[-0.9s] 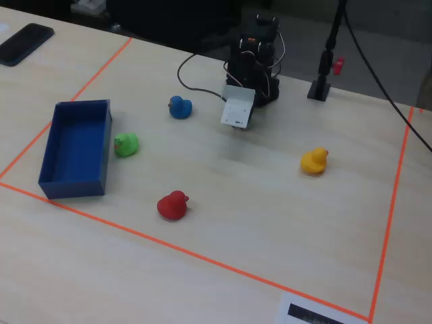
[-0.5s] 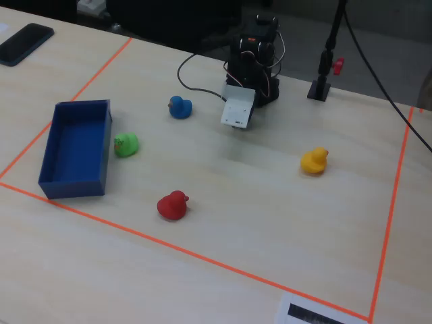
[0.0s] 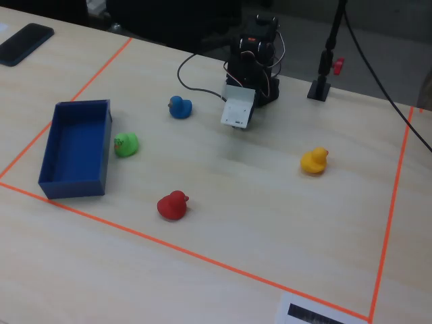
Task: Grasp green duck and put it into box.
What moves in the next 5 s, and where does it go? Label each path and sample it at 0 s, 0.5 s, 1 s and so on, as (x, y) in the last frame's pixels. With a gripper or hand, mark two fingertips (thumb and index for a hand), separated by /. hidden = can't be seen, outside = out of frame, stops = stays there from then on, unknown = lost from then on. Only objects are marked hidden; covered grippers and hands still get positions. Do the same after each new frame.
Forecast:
green duck: (126, 144) (126, 144) (126, 144) (126, 144) (126, 144) (126, 144) (126, 144) (126, 145) (127, 145) (124, 134) (117, 113)
gripper: (236, 129)/(239, 129) (236, 129)/(239, 129) (236, 129)/(239, 129) (237, 129)/(240, 129) (219, 127)/(222, 128) (110, 110)/(117, 118) (115, 122)/(121, 134) (118, 126)/(125, 139) (121, 138)/(128, 151) (117, 143)/(124, 156) (110, 135)/(111, 138)

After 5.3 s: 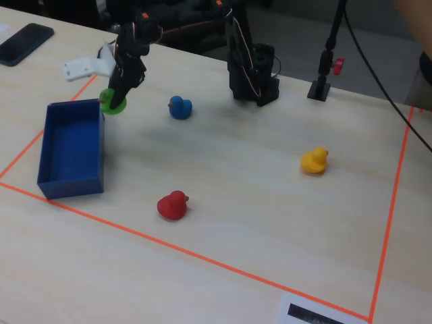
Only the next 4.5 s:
green duck: (113, 101) (91, 128) (78, 148) (76, 155) stops
human hand on the left: outside outside outside outside outside outside outside outside (90, 26)/(86, 35) (97, 40)/(94, 50)
human hand on the right: outside outside (426, 189)/(431, 188) (428, 180)/(431, 181) outside outside outside outside outside outside
gripper: (109, 107)/(110, 109) (75, 138)/(76, 140) (68, 140)/(69, 144) (65, 135)/(68, 147) (71, 82)/(74, 91) (189, 94)/(197, 98) (225, 129)/(233, 131) (236, 130)/(243, 131) stops

